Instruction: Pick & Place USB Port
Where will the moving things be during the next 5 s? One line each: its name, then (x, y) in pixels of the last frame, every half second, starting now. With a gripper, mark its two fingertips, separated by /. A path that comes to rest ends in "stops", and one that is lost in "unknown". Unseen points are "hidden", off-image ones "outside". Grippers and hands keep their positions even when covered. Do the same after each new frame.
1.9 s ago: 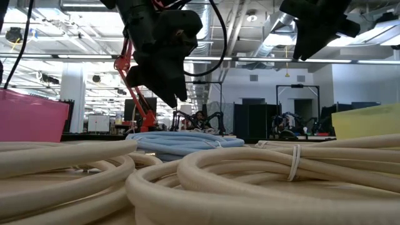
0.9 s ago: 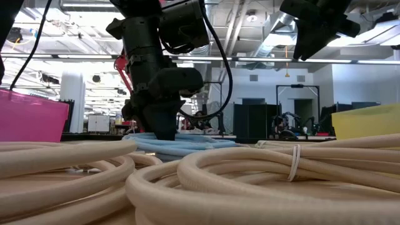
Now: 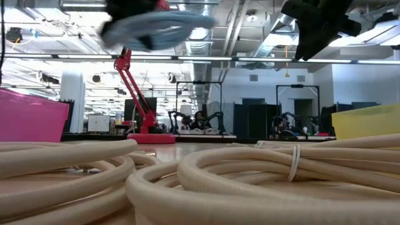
robot's left gripper: (151, 51)/(152, 50) (42, 35)/(43, 34) outside outside outside outside outside (24, 34)/(28, 24) (110, 24)/(114, 12) (128, 28)/(133, 17) (131, 28)/(136, 18)
robot's right gripper: (297, 59)/(303, 60) (295, 62)/(302, 63) (295, 63)/(301, 63) (298, 62)/(305, 62) (299, 61)/(305, 61) (299, 61)/(305, 61) (298, 62)/(305, 62) (299, 62)/(305, 63) (304, 62)/(307, 65) (302, 86)/(295, 91) (304, 142)/(295, 139)

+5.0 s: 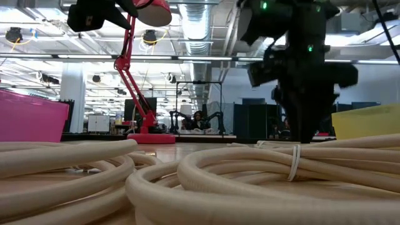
coiled beige cable: (291, 149) (290, 148) (276, 89) hidden hidden hidden hidden hidden hidden hidden hidden
robot's right gripper: (304, 142)/(295, 139) (291, 151)/(290, 150) (262, 108)/(262, 108) (305, 56)/(305, 56) (373, 57)/(373, 57) outside outside outside outside (355, 23)/(353, 34) (319, 25)/(318, 35)

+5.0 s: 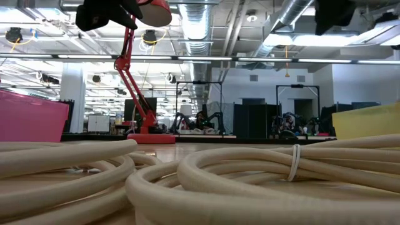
robot's right gripper: (319, 25)/(318, 35) (289, 19)/(288, 29) (275, 17)/(277, 28) outside/(294, 1) outside outside outside (301, 4)/(313, 27) (301, 7)/(309, 19) (353, 52)/(361, 65) (348, 104)/(357, 111)

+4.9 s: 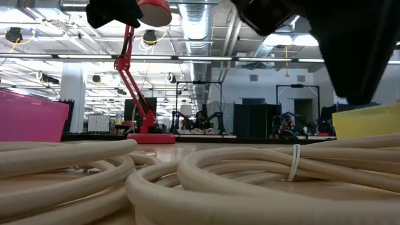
coiled beige cable: (272, 184) (272, 184) (272, 184) (284, 138) (293, 123) (277, 74) (261, 26) hidden hidden (370, 13) (386, 38)
robot's left gripper: (139, 26)/(141, 18) (120, 67)/(122, 62) (117, 73)/(120, 68) (119, 72)/(121, 66) stops
robot's right gripper: (354, 96)/(362, 103) (328, 105)/(337, 111) (335, 138)/(344, 141) (344, 160)/(352, 162) (347, 147)/(347, 147) (305, 41)/(305, 42) outside outside outside outside outside

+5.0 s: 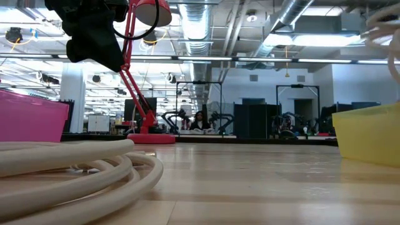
coiled beige cable: (386, 38) (387, 63) (387, 86) (384, 102) stops
robot's left gripper: (121, 71)/(123, 65) (121, 71)/(123, 65) (121, 71)/(123, 65) (121, 71)/(123, 65) (123, 68)/(126, 62) (130, 63)/(132, 56) (133, 28)/(133, 28) outside outside (88, 44)/(85, 42) (107, 58)/(79, 45)
robot's right gripper: outside outside outside outside outside outside outside outside outside outside/(293, 3) outside/(293, 3)

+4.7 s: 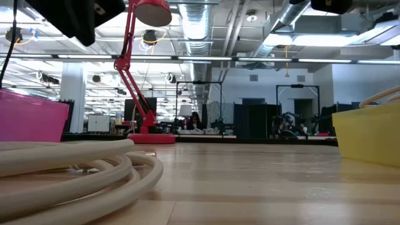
coiled beige cable: (74, 180) (74, 180) (74, 180) (72, 181) (76, 81) (92, 56) (109, 31) (125, 6) hidden hidden hidden
robot's left gripper: (90, 44)/(75, 38) (104, 93)/(72, 89) (97, 135)/(64, 140) (91, 176)/(62, 187) (105, 143)/(99, 143) (139, 9)/(139, 4) (74, 26)/(72, 21) (137, 1)/outside outside outside outside
robot's right gripper: outside/(293, 3) outside/(293, 3) outside/(293, 3) outside/(293, 3) outside/(293, 3) (285, 1)/(287, 8) (286, 2)/(287, 10) outside outside outside outside

